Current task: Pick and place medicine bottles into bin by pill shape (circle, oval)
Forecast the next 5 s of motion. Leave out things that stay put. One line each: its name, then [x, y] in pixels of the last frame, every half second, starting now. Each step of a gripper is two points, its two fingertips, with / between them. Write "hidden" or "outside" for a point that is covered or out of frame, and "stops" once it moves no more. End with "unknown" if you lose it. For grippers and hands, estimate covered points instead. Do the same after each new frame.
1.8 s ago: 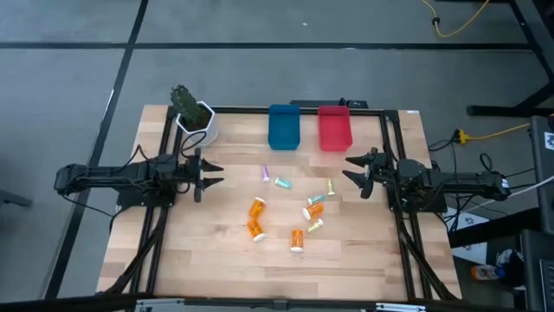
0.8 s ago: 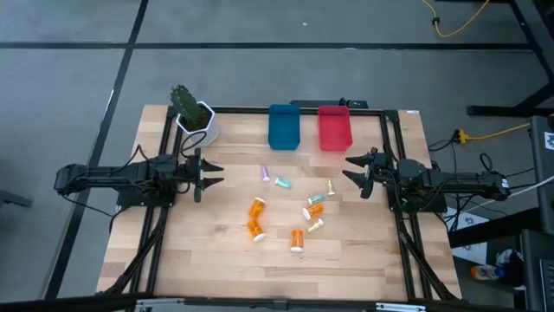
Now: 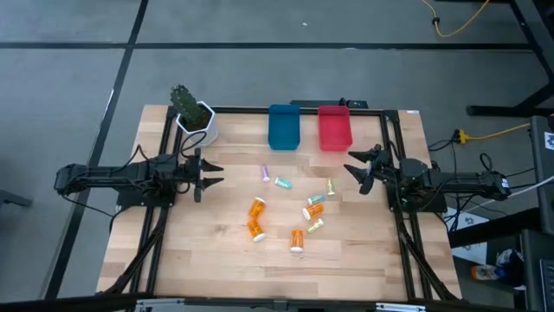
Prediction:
robot's left gripper: [224, 171]/[224, 179] [224, 171]/[224, 179] [224, 169]/[224, 178] [223, 168]/[224, 177] [221, 156]/[223, 164] [220, 152]/[223, 160] [222, 157]/[223, 164] [232, 168]/[231, 177] [246, 198]/[244, 207] [242, 215]/[241, 218] [239, 220]/[239, 221]
robot's right gripper: [345, 164]/[349, 153] [345, 162]/[350, 151] [343, 165]/[348, 154] [342, 167]/[346, 157] [345, 164]/[348, 152] [347, 167]/[347, 156] [361, 173]/[357, 157] [353, 174]/[350, 159] [345, 177]/[343, 163] stops

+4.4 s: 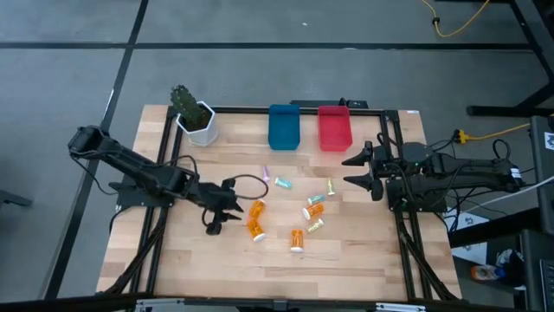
orange pill bottle: [257, 207] [257, 207] [257, 207] hidden hidden [258, 167] [258, 167] [258, 167] [258, 167] hidden hidden
orange pill bottle: [255, 231] [255, 231] [259, 229] [267, 224] [267, 222] [263, 223] [264, 223] [267, 211] [270, 198] hidden hidden
small purple vial: [265, 173] [265, 173] [265, 173] [265, 173] [265, 165] [266, 159] [267, 159] [267, 159] [267, 159] hidden [267, 158]
robot's left gripper: [243, 212]/[241, 218] [241, 215]/[241, 217] [246, 230]/[246, 232] [263, 212]/[263, 213] [265, 186]/[266, 188] [263, 179]/[264, 181] [255, 227]/[255, 229] [266, 235]/[266, 236] [277, 200]/[276, 202] [281, 173]/[281, 174] [265, 176]/[266, 178]

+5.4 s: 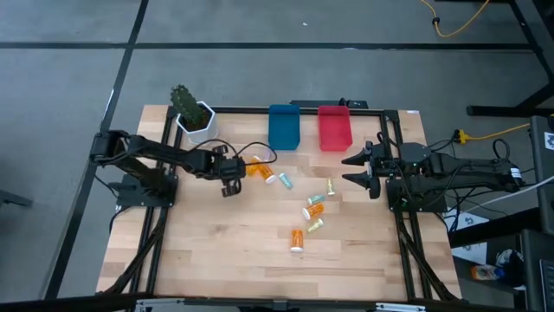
orange pill bottle: [254, 166] [264, 169] [295, 176] [295, 177] [296, 179] [296, 180] hidden [296, 173] stops
orange pill bottle: [267, 173] [274, 178] [289, 196] [289, 196] [289, 196] [289, 196] [280, 187] stops
orange pill bottle: [297, 241] [297, 241] [297, 241] [300, 238] [303, 236] [306, 233] [314, 194] [315, 179] stops
orange pill bottle: [313, 211] [313, 211] [313, 211] [313, 211] [313, 211] [313, 211] [320, 185] [322, 172] [322, 172] [322, 172] hidden
small teal vial: [286, 180] [287, 180] [299, 192] [300, 192] [300, 193] [300, 193] [297, 187] stops
small teal vial: [316, 199] [316, 199] [316, 199] [316, 199] [316, 199] [316, 199] [322, 175] [329, 159] [330, 158] [330, 159] hidden
small yellow vial: [315, 225] [315, 225] [315, 225] [316, 224] [316, 224] [317, 223] [332, 205] [337, 199] stops
robot's left gripper: [234, 170]/[234, 171] [257, 165]/[257, 167] [294, 166]/[294, 168] [281, 179]/[281, 181] [286, 240]/[286, 242] [303, 241]/[303, 242] [314, 189]/[314, 190] [313, 168]/[313, 169] [266, 159]/[266, 160] [242, 174]/[242, 176] [245, 176]/[246, 177]
robot's right gripper: [343, 176]/[342, 163] [343, 176]/[342, 163] [343, 176]/[342, 163] [343, 181]/[343, 169] [343, 159]/[348, 147] [345, 155]/[351, 144] [345, 156]/[351, 144] [347, 159]/[353, 148] [346, 170]/[352, 160] [331, 177]/[339, 167] [322, 172]/[331, 163]

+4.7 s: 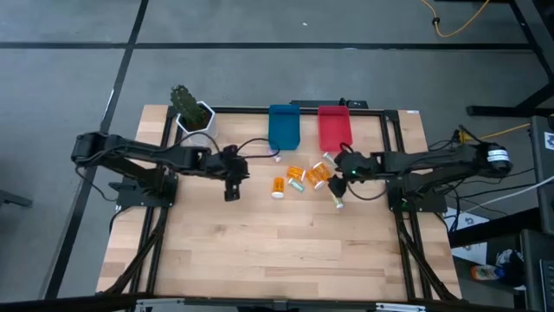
robot's left gripper: [249, 175]/[249, 176] [248, 175]/[248, 177] [244, 176]/[244, 178] [244, 176]/[244, 178] [244, 176]/[244, 178] [244, 176]/[244, 178] [244, 176]/[244, 178] [244, 176]/[244, 178] [247, 166]/[248, 168] [257, 167]/[257, 169] [263, 170]/[263, 172]
robot's right gripper: [327, 180]/[336, 170] [323, 173]/[332, 164] [321, 176]/[330, 166] [320, 176]/[329, 167] [324, 175]/[329, 169] [323, 143]/[329, 136] [335, 128]/[342, 123] [332, 130]/[342, 123] [327, 135]/[337, 128] [310, 152]/[317, 142] [301, 171]/[305, 159]

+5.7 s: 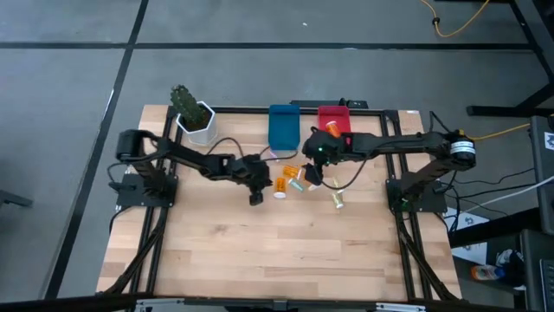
orange pill bottle: [280, 187] [287, 187] [295, 187] [295, 187] [295, 186] hidden hidden hidden hidden [330, 116] hidden
robot's left gripper: [272, 183]/[272, 184] [288, 185]/[288, 186] [277, 185]/[277, 186] [260, 169]/[260, 170] [243, 164]/[244, 165] stops
robot's right gripper: [303, 167]/[308, 154] [314, 183]/[316, 171] [306, 196]/[308, 183] [303, 199]/[306, 186] [293, 194]/[299, 181] [293, 195]/[299, 183] [295, 196]/[299, 184] [303, 184]/[306, 174] [321, 129]/[329, 122] [334, 124]/[342, 118] [330, 128]/[339, 121]

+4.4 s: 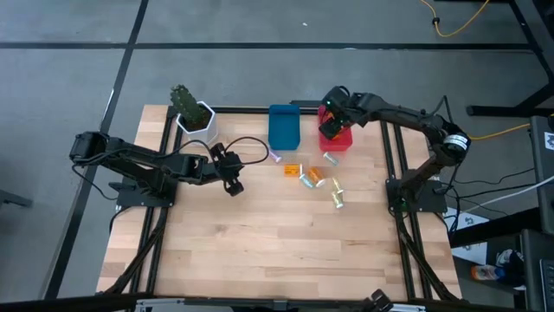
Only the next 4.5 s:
orange pill bottle: [330, 116] hidden hidden [338, 127] [338, 127] [338, 127] [338, 127] [338, 127] hidden [338, 127]
orange pill bottle: [316, 177] [316, 177] [316, 177] [316, 177] [316, 177] [316, 177] [317, 176] [313, 170] hidden [332, 114]
robot's right gripper: [333, 124]/[341, 118] [330, 128]/[339, 121] [326, 141]/[334, 133] [322, 170]/[328, 160] [317, 173]/[323, 163] [316, 180]/[322, 171] [319, 183]/[326, 174] [314, 178]/[319, 170] [319, 141]/[326, 132] [333, 123]/[342, 116]

